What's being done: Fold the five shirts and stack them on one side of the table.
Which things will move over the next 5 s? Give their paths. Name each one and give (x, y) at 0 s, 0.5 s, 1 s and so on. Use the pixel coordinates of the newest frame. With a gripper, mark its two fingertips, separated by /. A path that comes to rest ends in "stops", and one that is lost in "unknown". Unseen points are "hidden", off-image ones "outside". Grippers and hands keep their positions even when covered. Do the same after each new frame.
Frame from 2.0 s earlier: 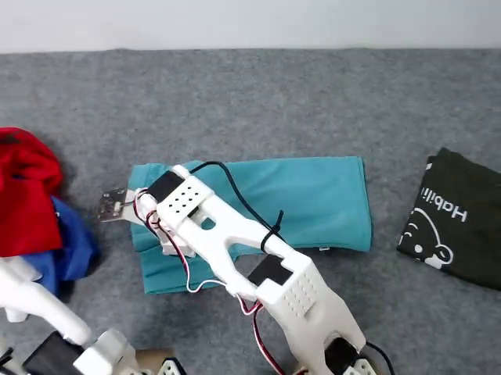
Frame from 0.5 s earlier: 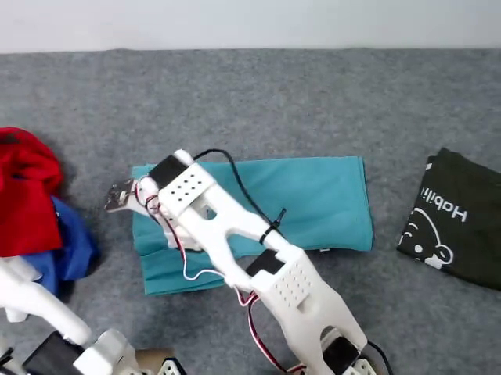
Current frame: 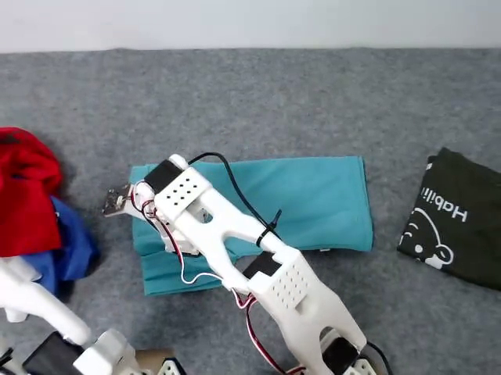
right gripper: (210, 251)/(205, 252) (203, 231)/(198, 233) (239, 211)/(234, 213) (247, 215)/(242, 216) (255, 219)/(250, 220) (264, 223)/(258, 224) (238, 227)/(232, 229) (230, 200)/(223, 202) (204, 192)/(198, 194) (190, 195)/(185, 198) (200, 192)/(194, 195)

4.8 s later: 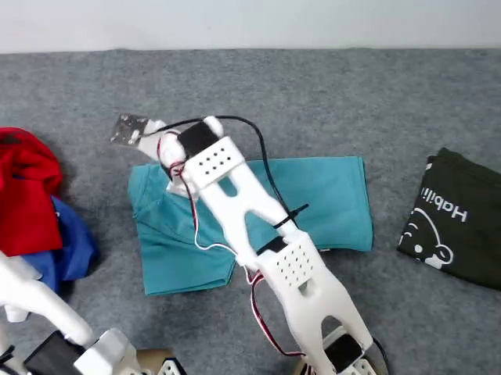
teal shirt: (241, 216) (241, 216) (241, 216) (241, 216) (241, 216) (241, 216) (241, 216) (241, 216) (241, 216) (243, 214) (250, 206)
right gripper: (202, 184)/(196, 187) (196, 204)/(191, 207) (196, 213)/(191, 215) (200, 211)/(194, 214) (208, 195)/(203, 197) (213, 176)/(207, 178) (193, 262)/(183, 264) (184, 289)/(166, 285) (181, 286)/(176, 286) (186, 266)/(181, 266) (200, 226)/(195, 227)

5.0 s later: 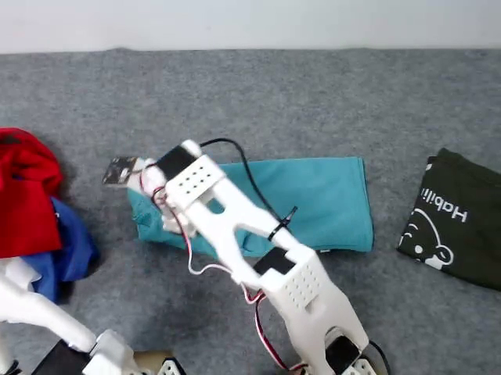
teal shirt: (250, 206) (253, 206) (253, 206) (253, 206) (253, 206) (253, 206) (253, 206) (253, 206) (253, 206) (272, 208) (270, 207)
right gripper: (200, 226)/(195, 227) (221, 216)/(216, 218) (239, 215)/(229, 216) (260, 233)/(249, 233) (241, 224)/(233, 224) (281, 200)/(273, 199) (336, 189)/(328, 187) (351, 204)/(342, 199) (360, 207)/(354, 204) (383, 212)/(378, 211) (355, 204)/(350, 204)

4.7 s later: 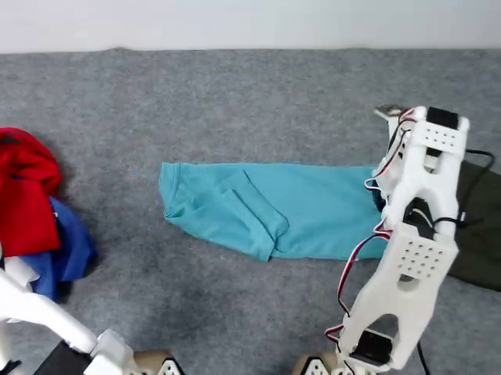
teal shirt: (285, 209) (261, 206) (237, 203) (222, 202) (219, 203) (220, 203) (219, 204) (217, 205) (215, 208) (214, 214) (216, 214)
right gripper: (396, 216)/(391, 215) (328, 197)/(323, 197) (259, 178)/(254, 180) (210, 180)/(205, 182) (207, 189)/(203, 191) (227, 194)/(222, 196) (234, 207)/(229, 208) (214, 225)/(210, 227) (192, 229)/(186, 230) (210, 197)/(199, 198) (266, 169)/(260, 170)

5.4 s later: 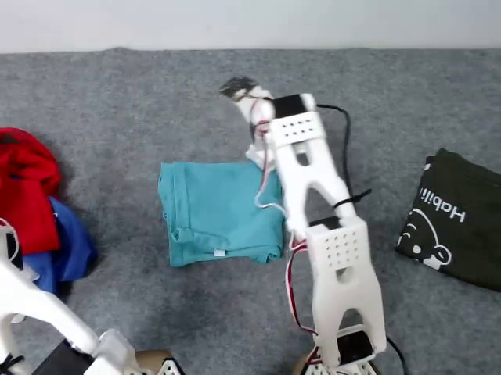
right gripper: (279, 162)/(274, 163) (242, 207)/(236, 209) (239, 231)/(233, 232) (259, 239)/(253, 240) (279, 247)/(273, 248) (250, 221)/(244, 223) (220, 195)/(214, 198) (204, 175)/(198, 178) (209, 162)/(203, 165) (233, 173)/(227, 175) (271, 200)/(265, 199)

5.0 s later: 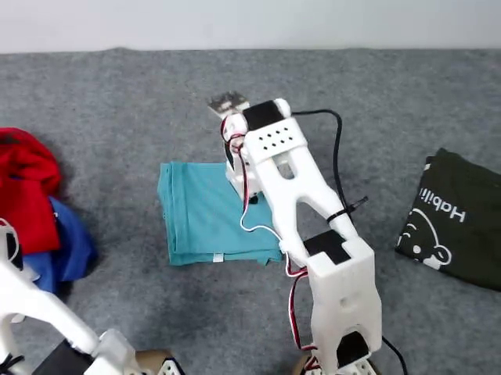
teal shirt: (222, 212) (222, 212) (222, 212) (222, 212) (248, 212) (282, 213) (280, 202) (278, 191) (277, 185) stops
right gripper: (271, 200)/(265, 199) (276, 219)/(268, 210) (269, 234)/(260, 220) (267, 232)/(262, 227) (302, 224)/(297, 221) (345, 214)/(341, 213) (337, 192)/(331, 189) (328, 169)/(321, 165) (317, 160)/(312, 154) (300, 173)/(303, 160) (294, 178)/(297, 166)

